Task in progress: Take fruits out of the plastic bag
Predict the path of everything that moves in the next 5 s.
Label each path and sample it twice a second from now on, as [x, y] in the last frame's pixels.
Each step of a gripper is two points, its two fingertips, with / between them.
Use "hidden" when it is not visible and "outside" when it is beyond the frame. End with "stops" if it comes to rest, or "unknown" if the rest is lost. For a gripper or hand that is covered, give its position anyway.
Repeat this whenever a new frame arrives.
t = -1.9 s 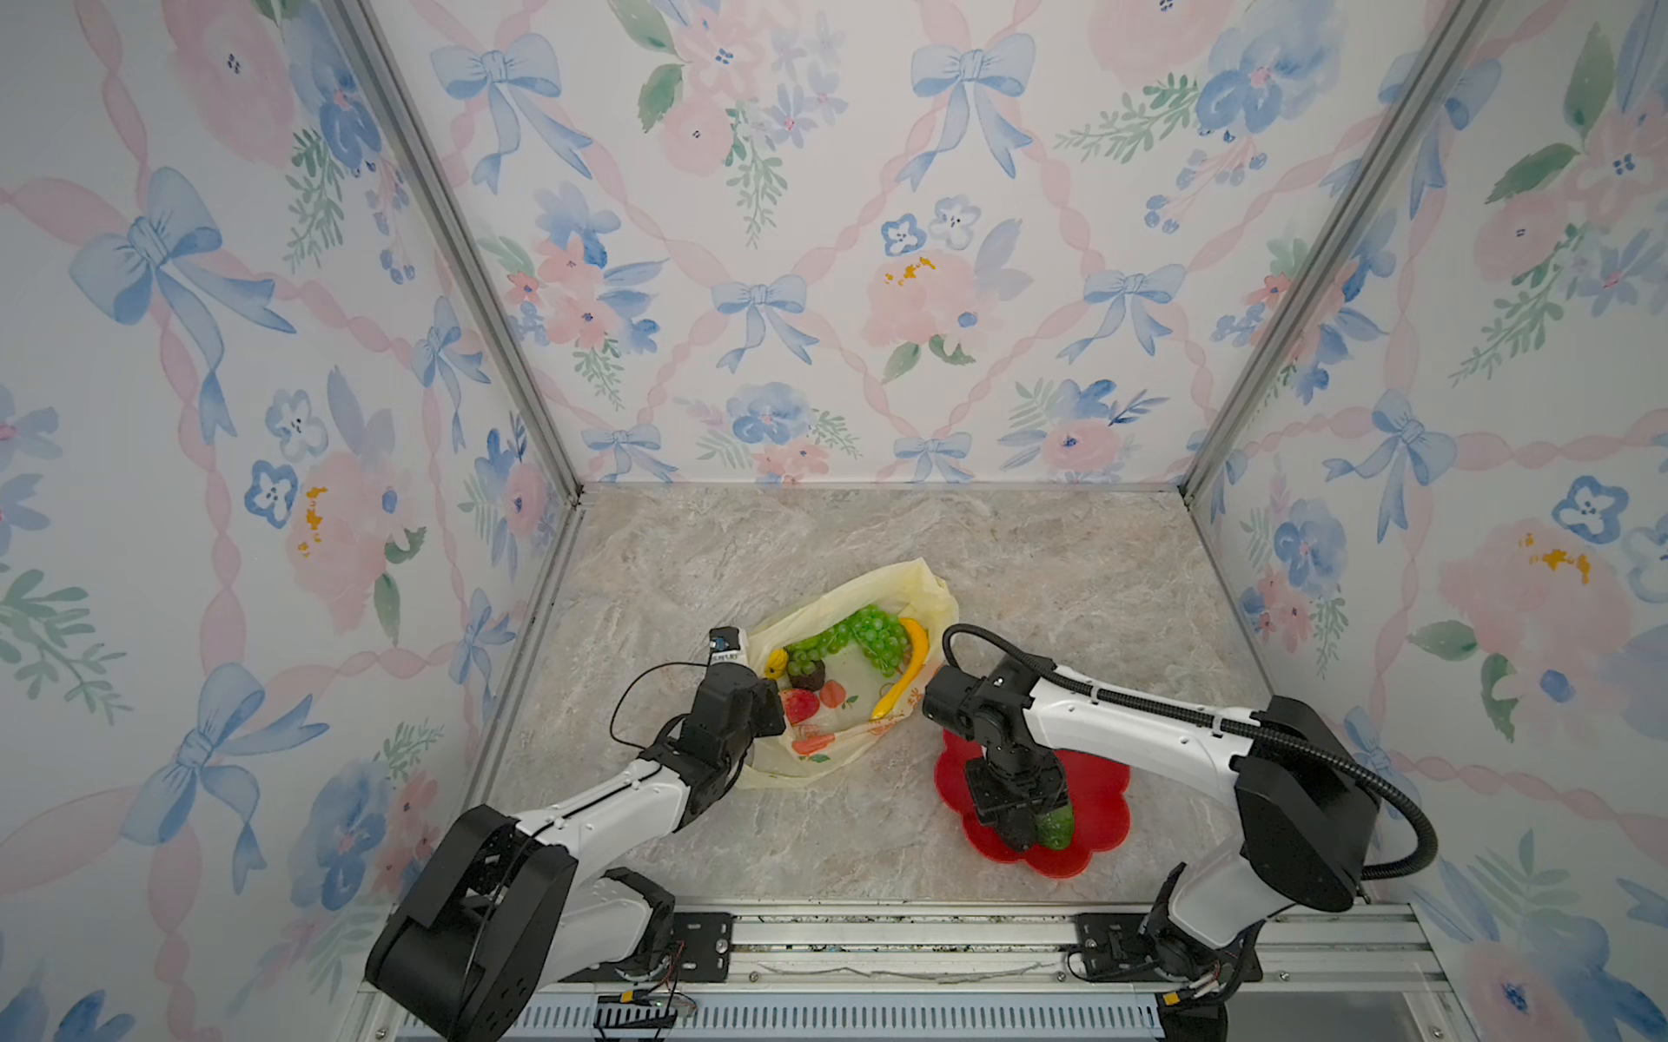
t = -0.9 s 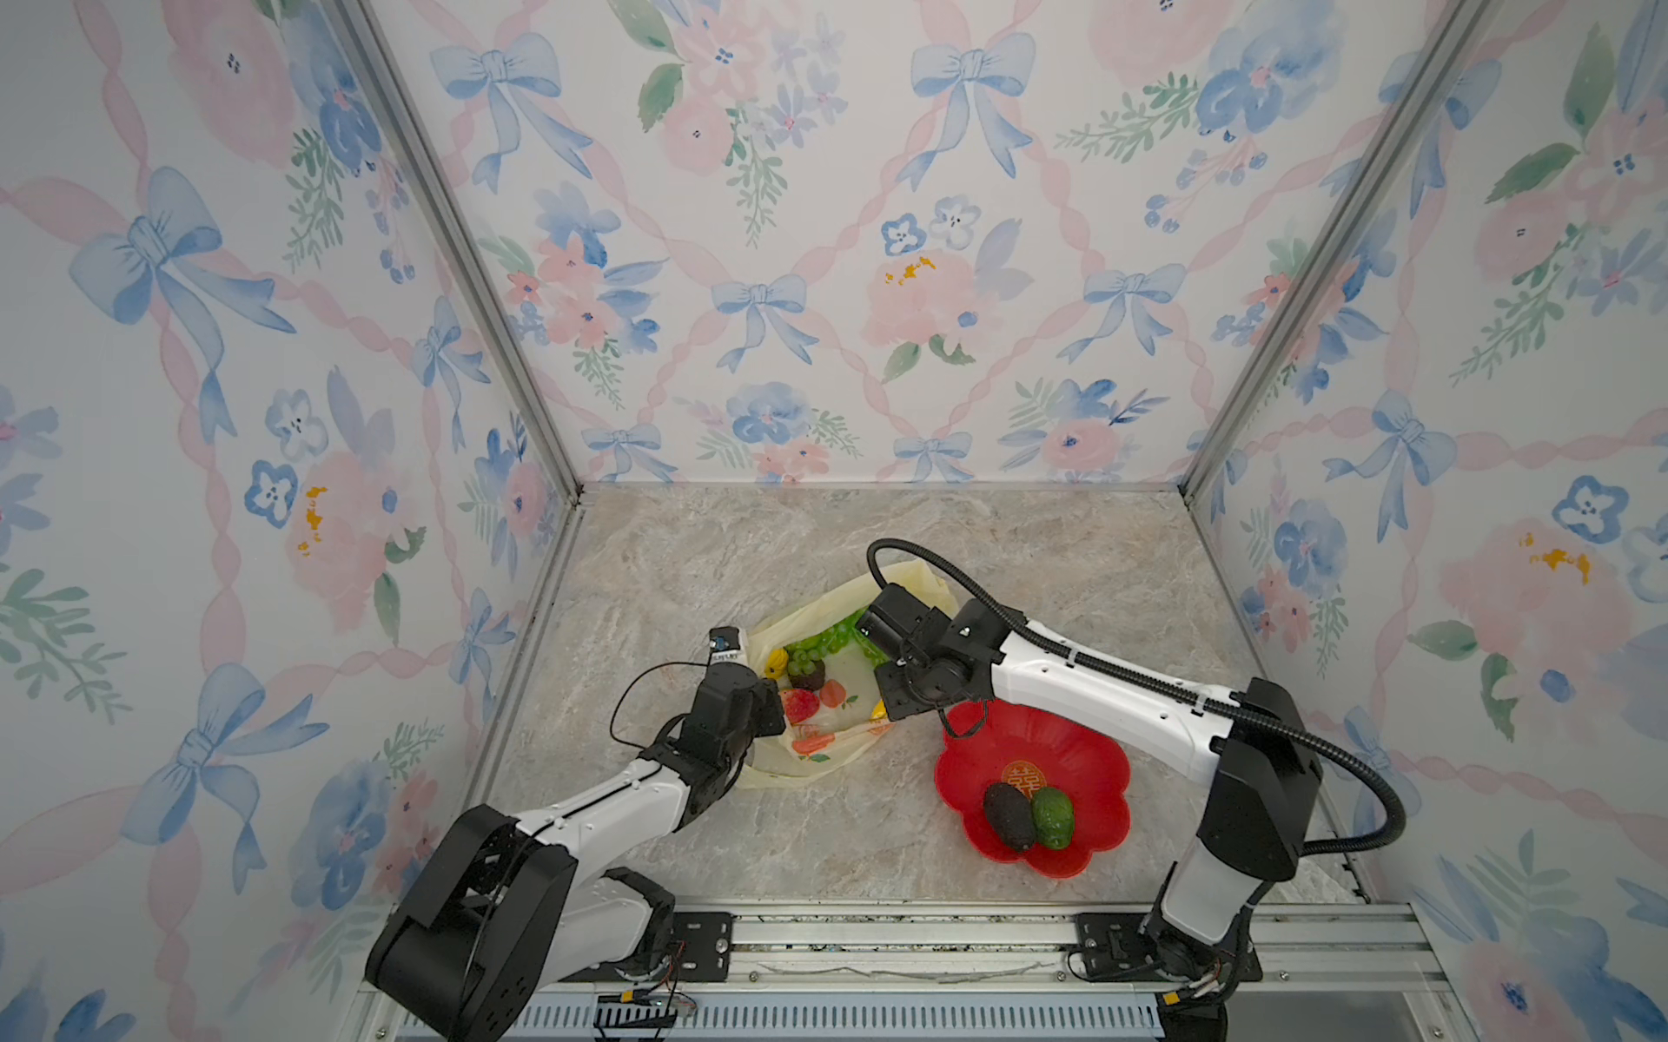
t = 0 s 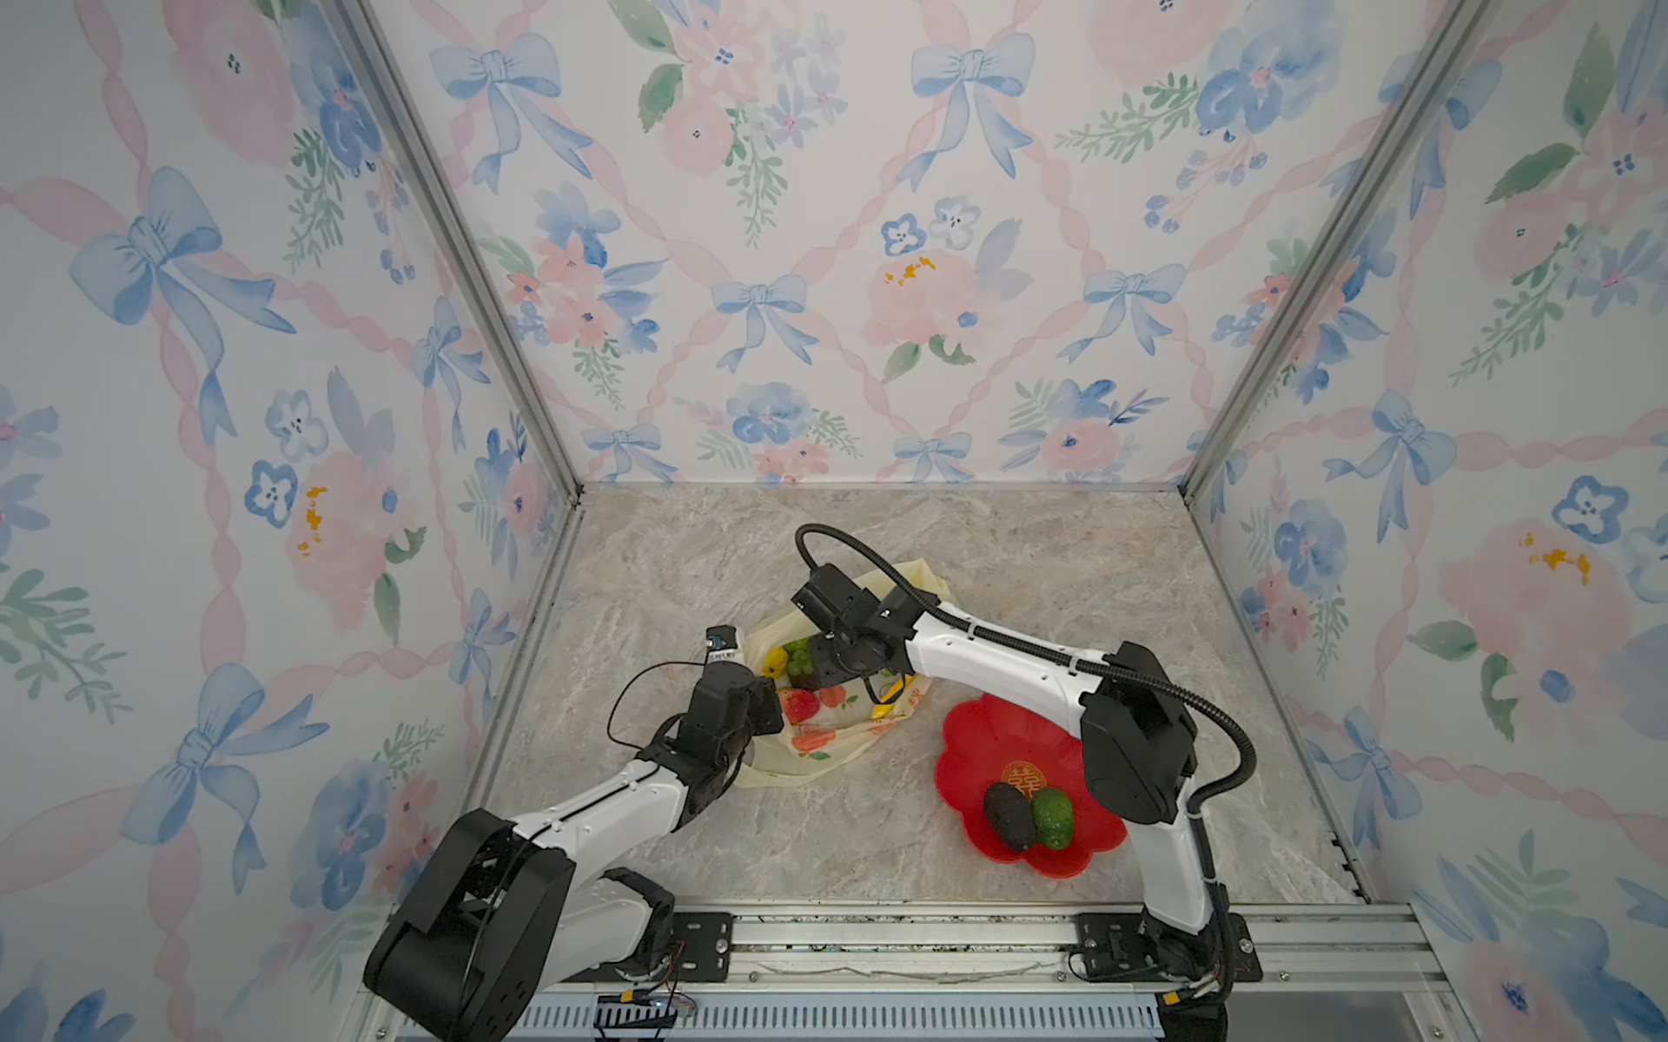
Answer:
dark purple mangosteen: [805, 672] [805, 672] [805, 672] [805, 672] [815, 678] hidden hidden hidden hidden hidden [1029, 763]
robot's right gripper: [820, 663]/[844, 655] [794, 651]/[812, 644] [792, 655]/[807, 649] [794, 655]/[801, 652] [799, 661]/[806, 658] [838, 658]/[844, 655] [914, 661]/[921, 659] [1018, 705]/[1023, 705] [1035, 737]/[1040, 737] [1025, 742]/[1041, 743] [1018, 739]/[1058, 741]

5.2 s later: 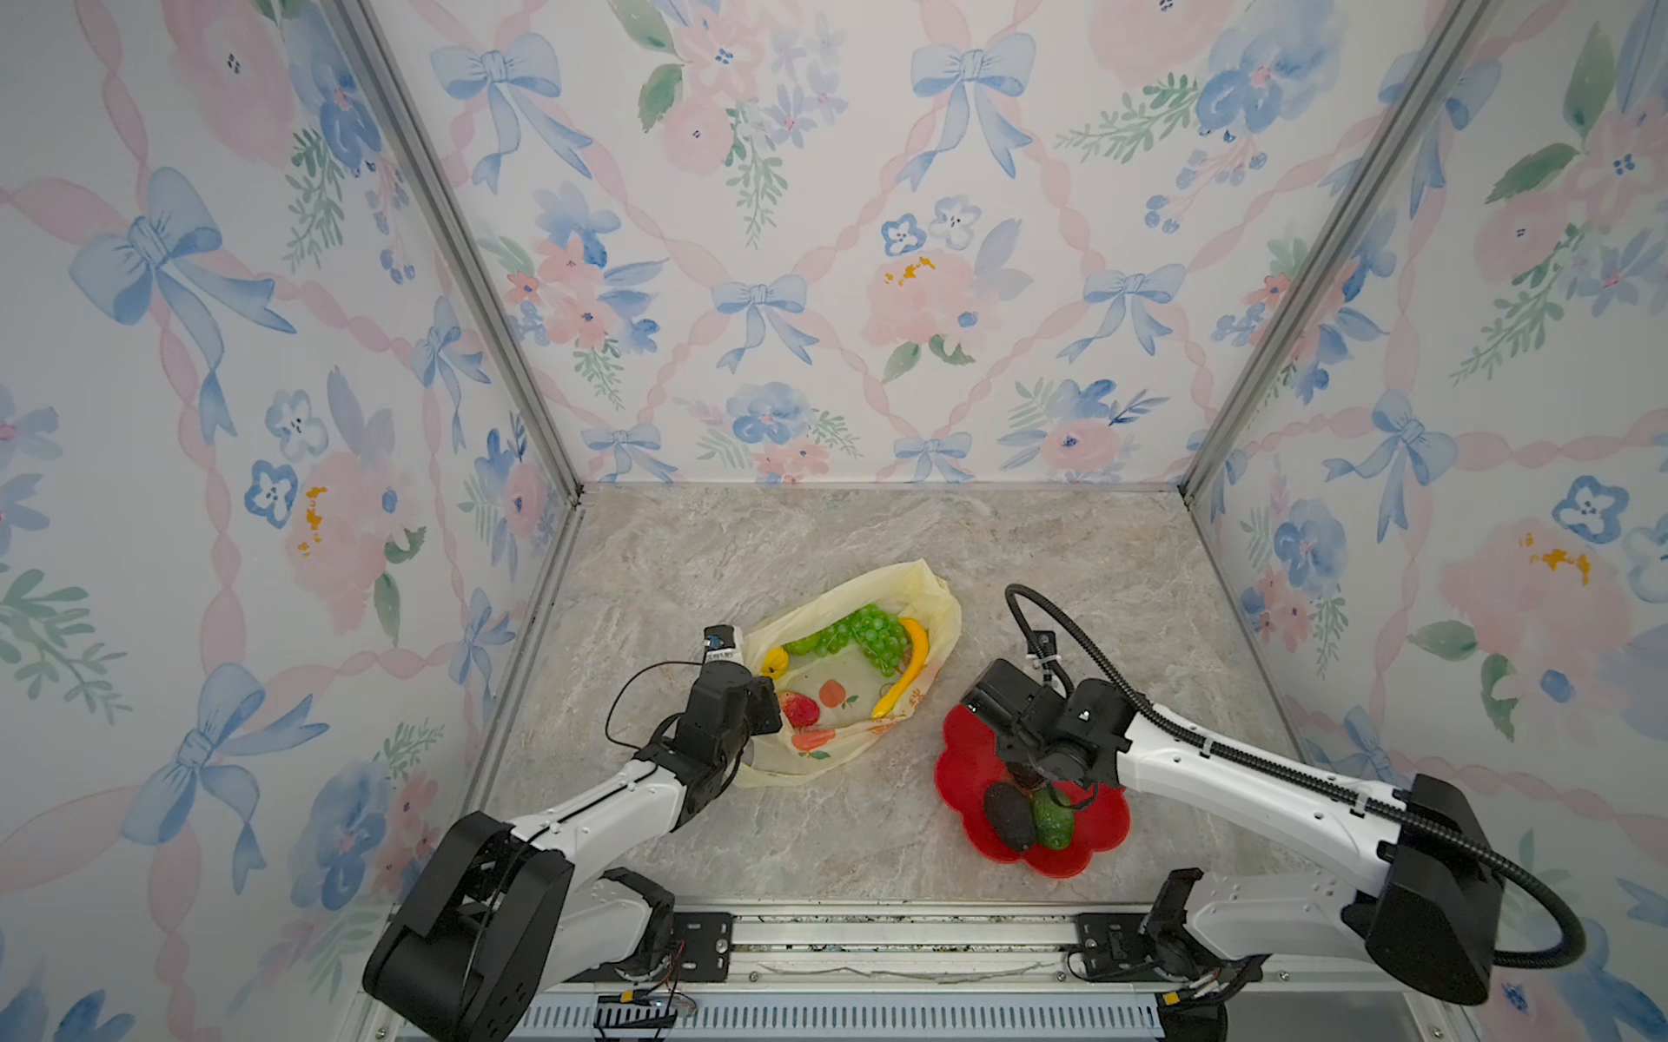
robot's left gripper: [764, 682]/[765, 682] [764, 682]/[765, 682] [764, 682]/[765, 682] [758, 688]/[760, 687] [751, 706]/[751, 706] stops
robot's right gripper: [1009, 723]/[1056, 725] [950, 677]/[999, 675] [856, 682]/[896, 679] [816, 705]/[852, 700] [811, 718]/[847, 710] [760, 688]/[800, 680] [738, 683]/[782, 686] [726, 674]/[774, 680] [737, 675]/[772, 679] [756, 681]/[791, 681] [792, 700]/[828, 694]

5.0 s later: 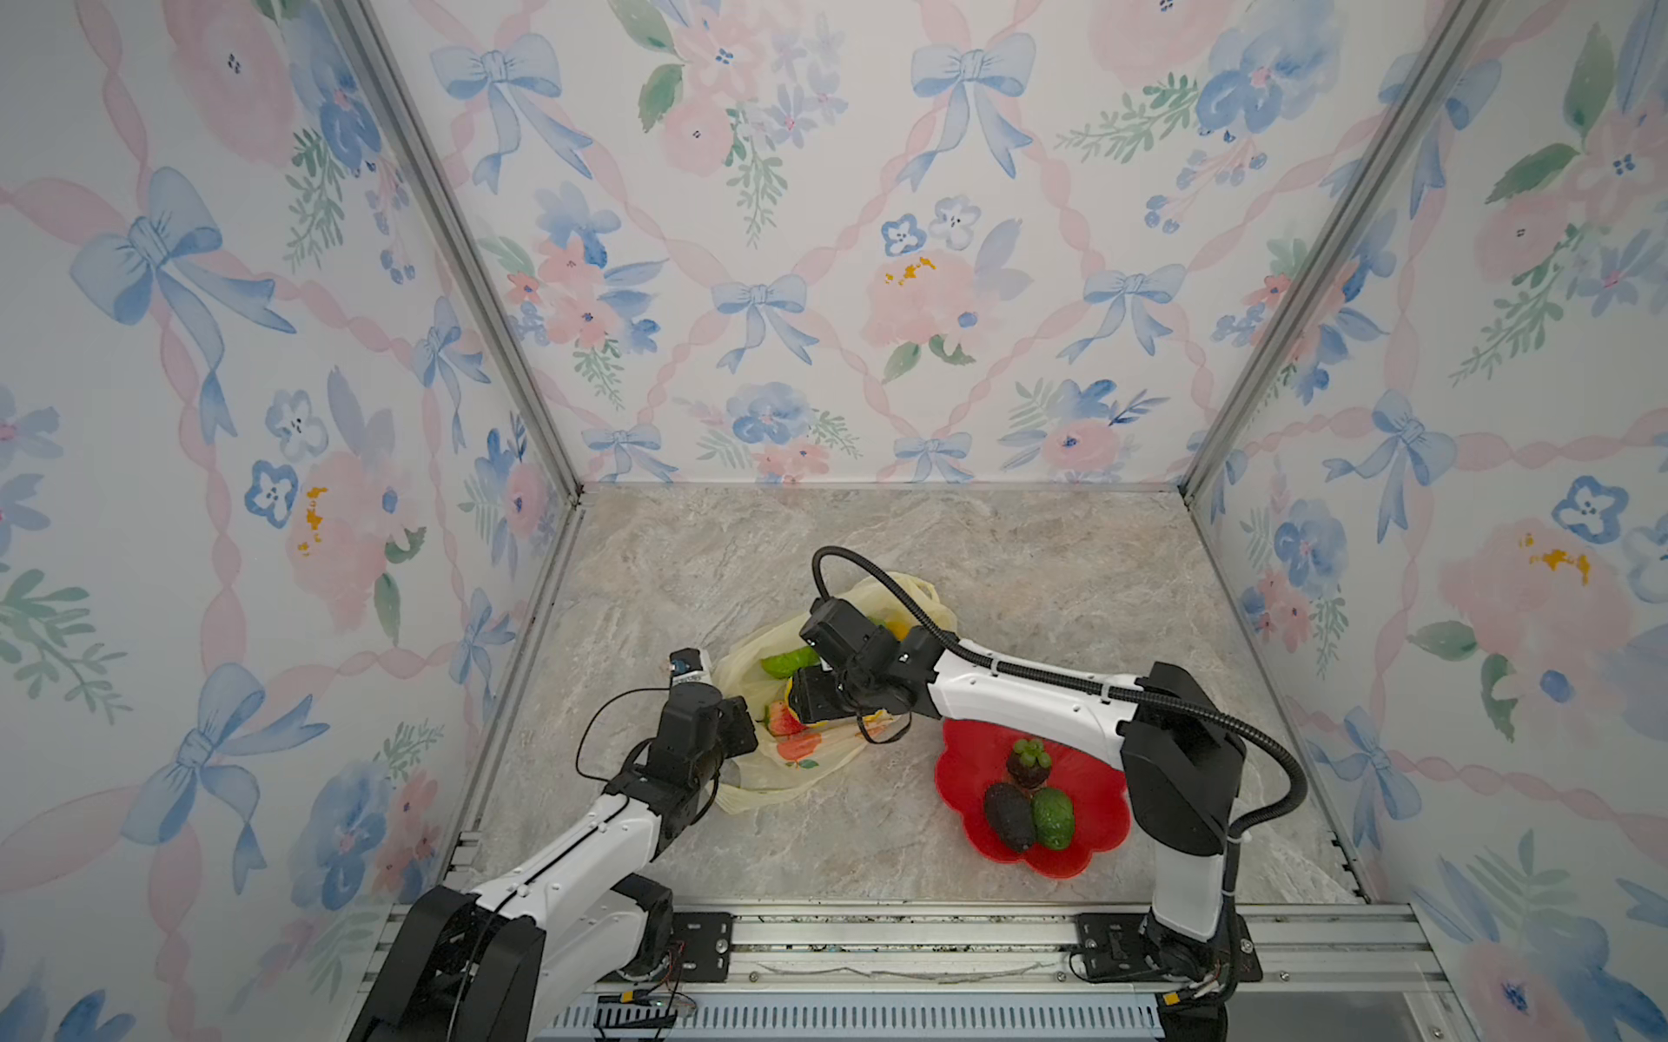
round yellow fruit: hidden [923, 716] [1024, 716] [1068, 729] [1085, 757] [1082, 767] [1076, 768] [1074, 768] [1074, 768] hidden hidden
robot's right gripper: [792, 700]/[828, 694] [896, 708]/[933, 696] [998, 709]/[1039, 701] [1039, 727]/[1080, 720] [1064, 762]/[1105, 757] [1053, 775]/[1107, 767] [1057, 737]/[1120, 728] [907, 678]/[960, 666] [809, 677]/[857, 668] [767, 657]/[817, 646] [754, 648]/[805, 637]

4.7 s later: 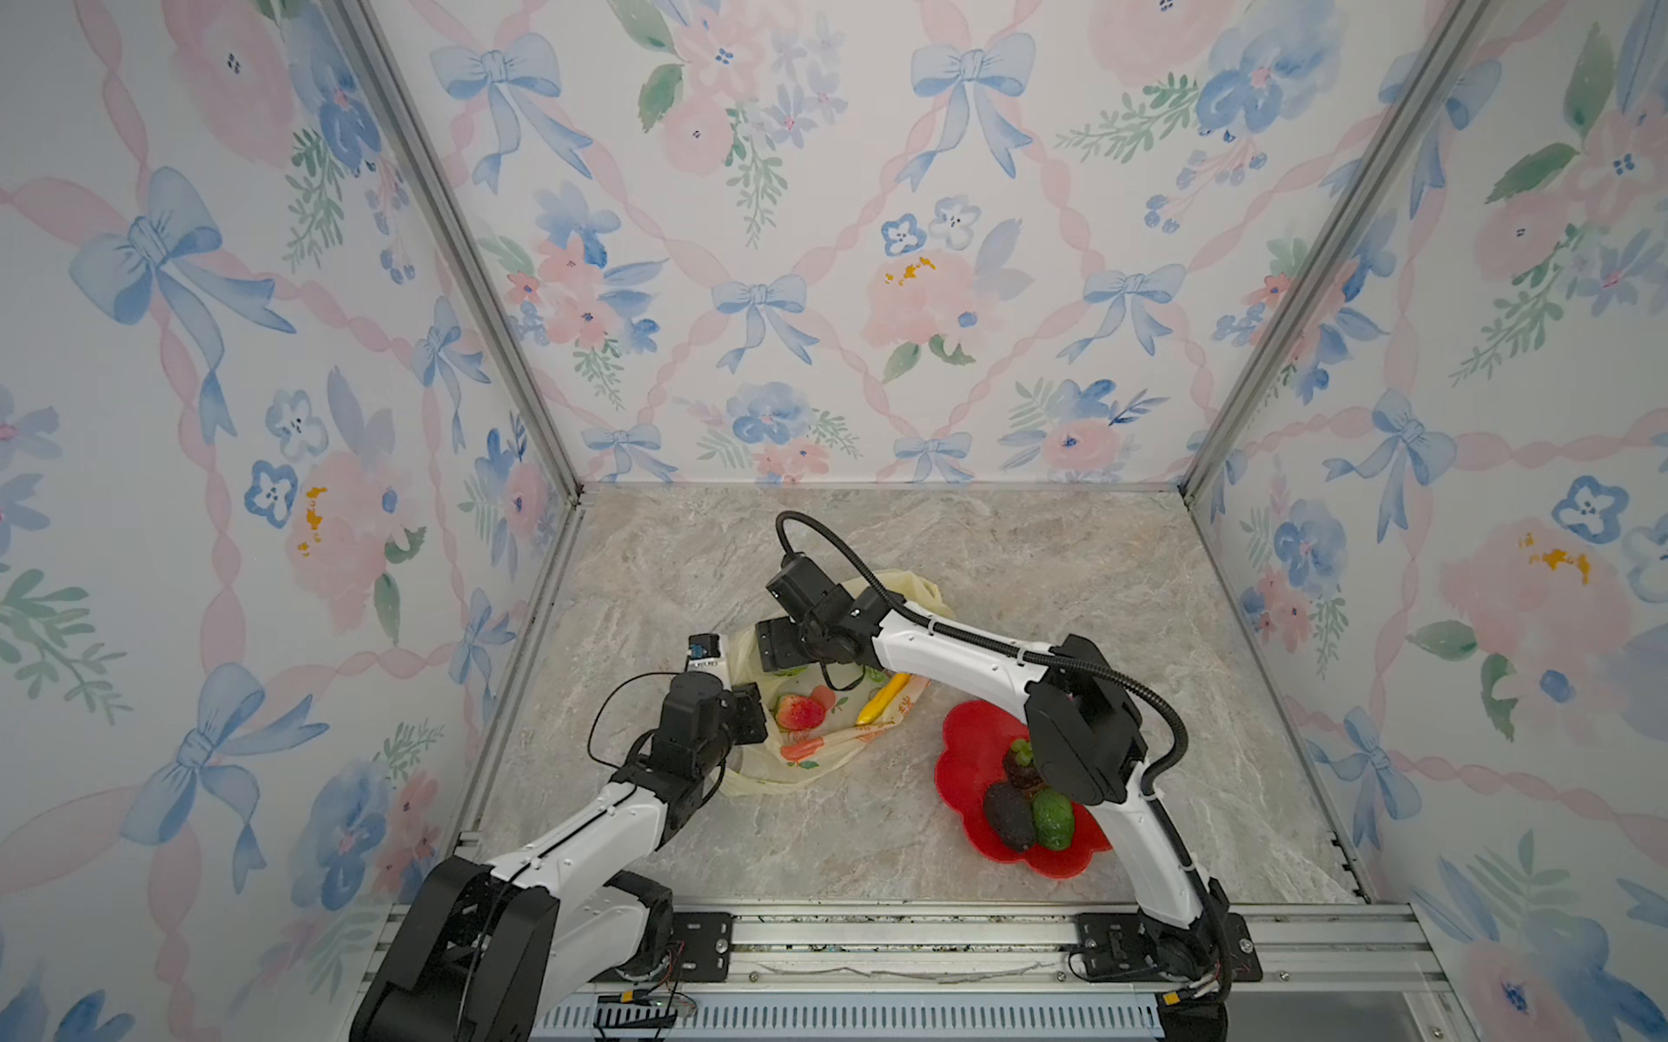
bumpy green custard apple: [784, 656] [784, 656] hidden hidden hidden hidden hidden hidden hidden hidden [988, 745]
robot's right gripper: [759, 648]/[811, 637] [756, 651]/[807, 640] [769, 657]/[809, 649] [773, 674]/[815, 663] [811, 677]/[855, 665] [895, 704]/[941, 692] [952, 731]/[1000, 724] [959, 739]/[1006, 735] [957, 745]/[1004, 740] [952, 749]/[1007, 744] [958, 744]/[1017, 738]

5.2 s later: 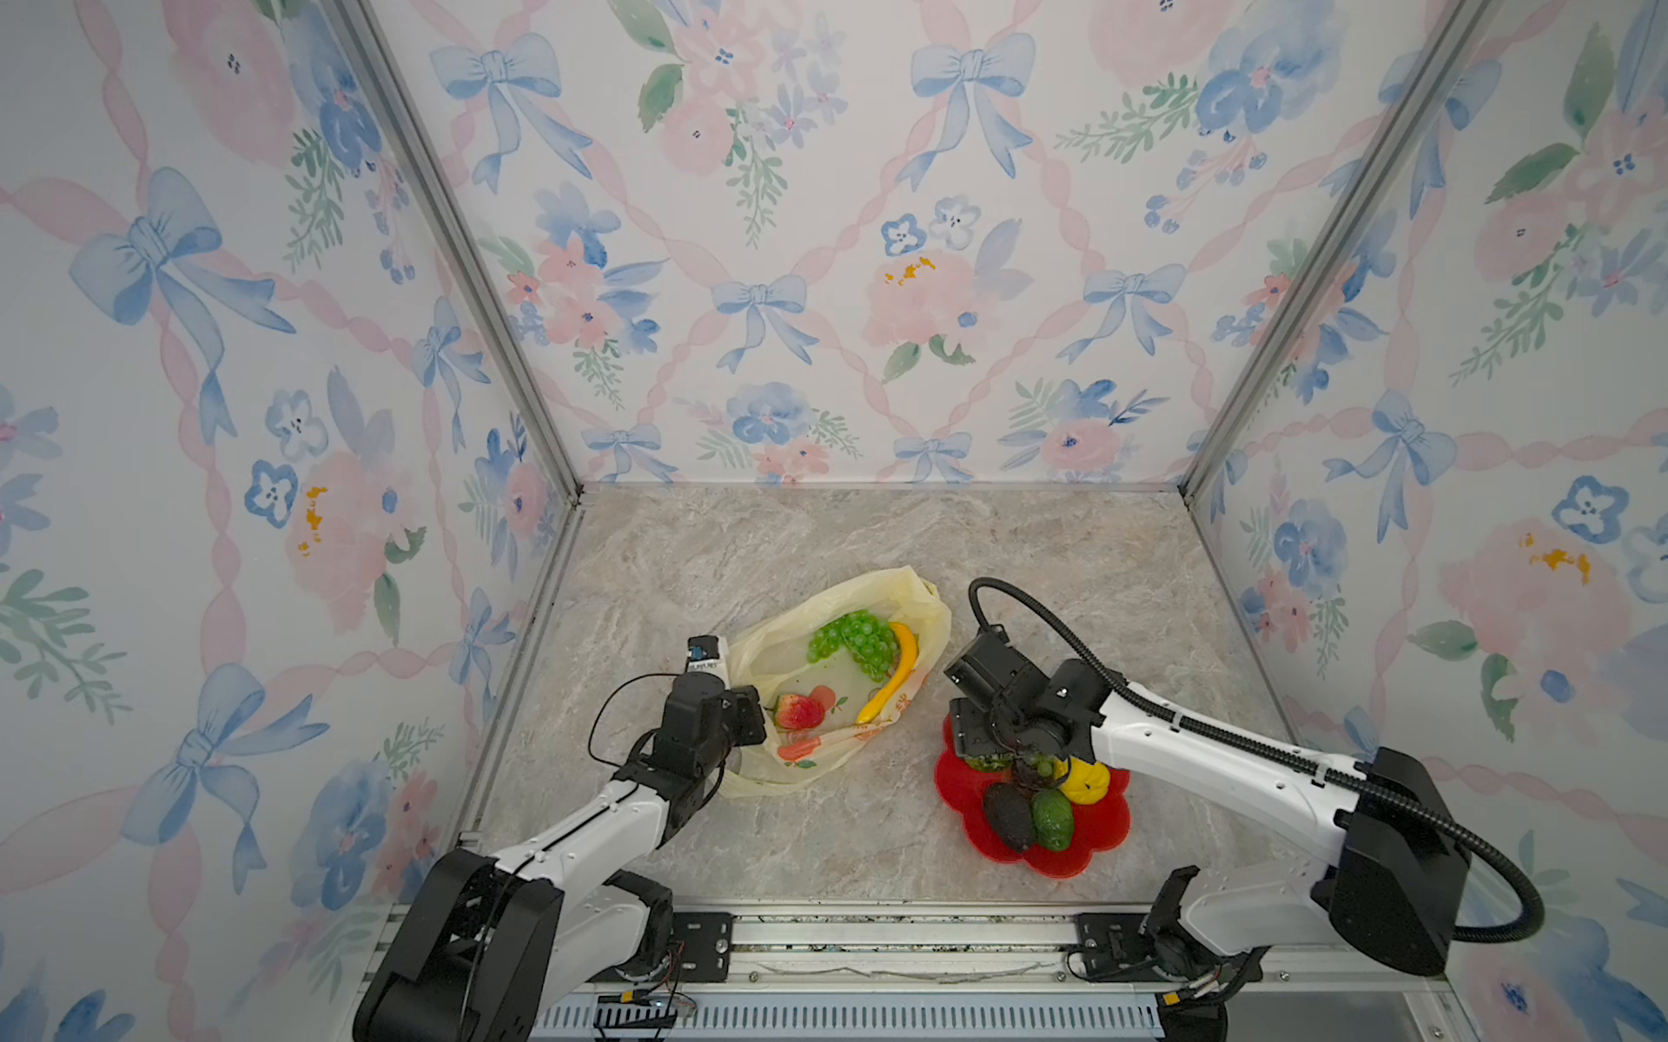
robot's right gripper: [958, 729]/[1010, 723] [952, 742]/[996, 733] [953, 739]/[999, 730] [911, 697]/[955, 688] [833, 692]/[869, 684] [790, 714]/[825, 706] [785, 732]/[821, 725] [779, 697]/[820, 693] [778, 704]/[823, 687] [788, 696]/[821, 657] [778, 712]/[804, 671]

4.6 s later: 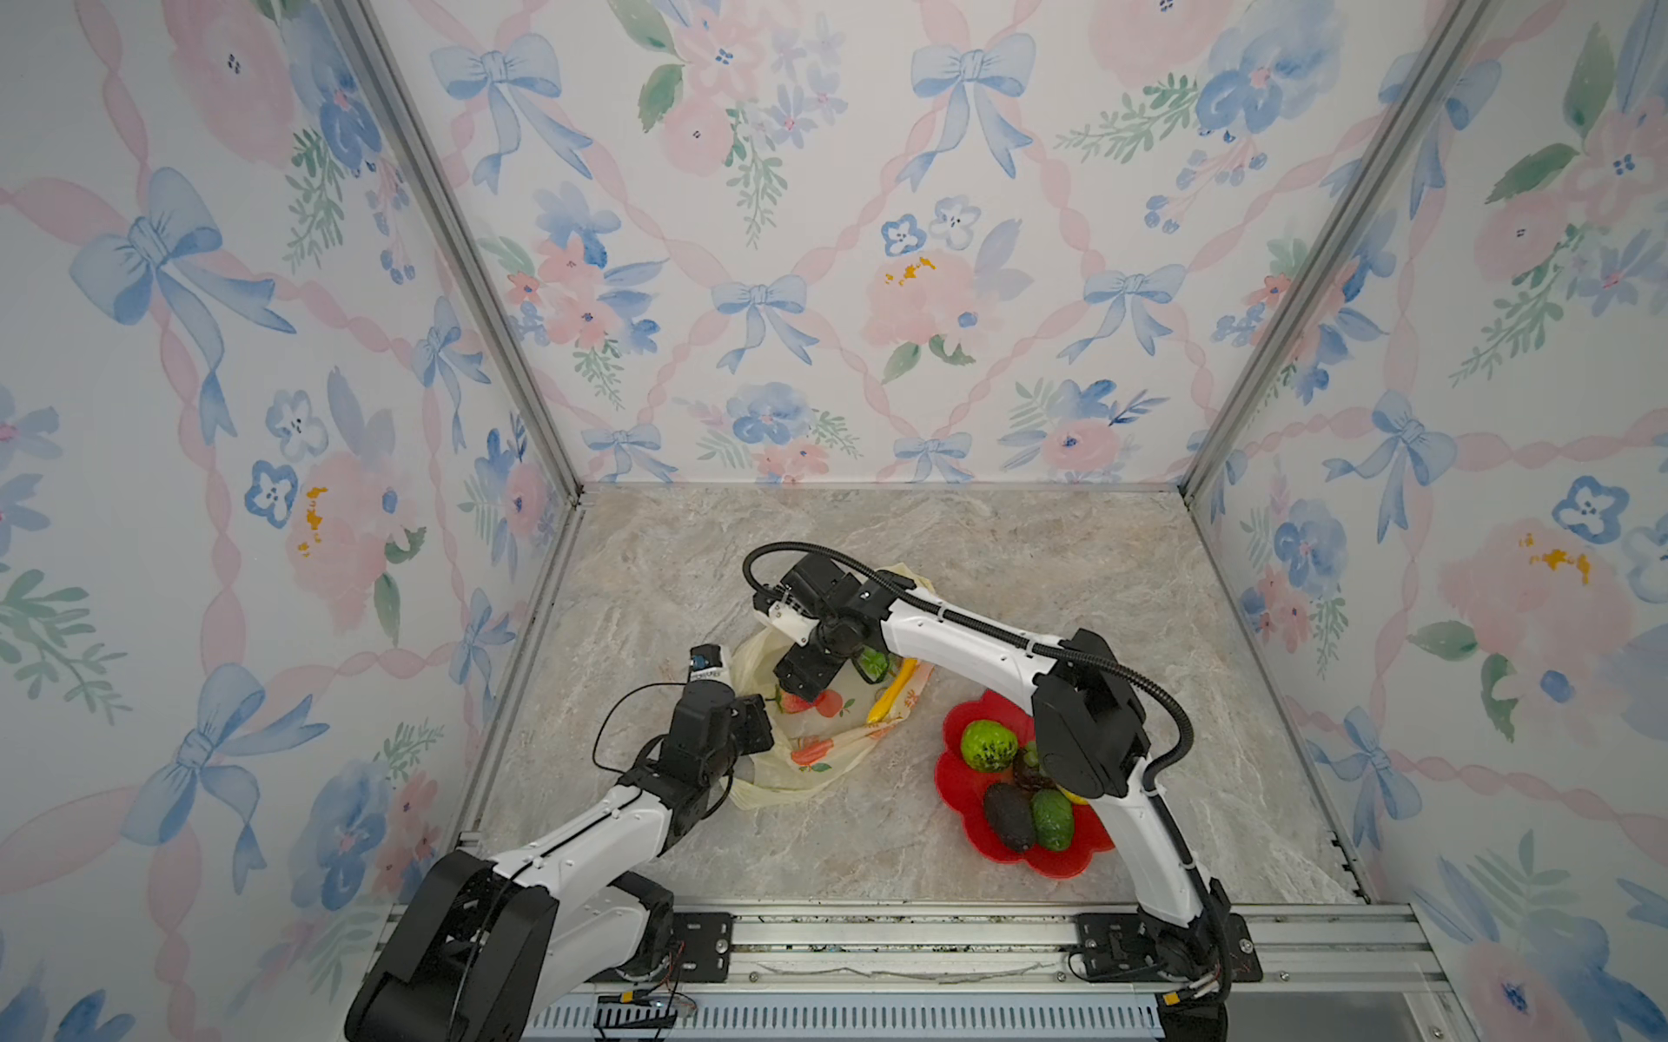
red apple: [800, 696] hidden hidden hidden hidden hidden hidden hidden hidden hidden [1027, 779]
robot's right gripper: [782, 689]/[813, 649] [779, 714]/[804, 672] [782, 706]/[799, 680] [799, 703]/[815, 680] [854, 687]/[877, 669] [947, 721]/[976, 709] [998, 753]/[1029, 749] [1010, 773]/[1042, 770] [1002, 777]/[1047, 773] [995, 755]/[1046, 750] [909, 679]/[953, 670]

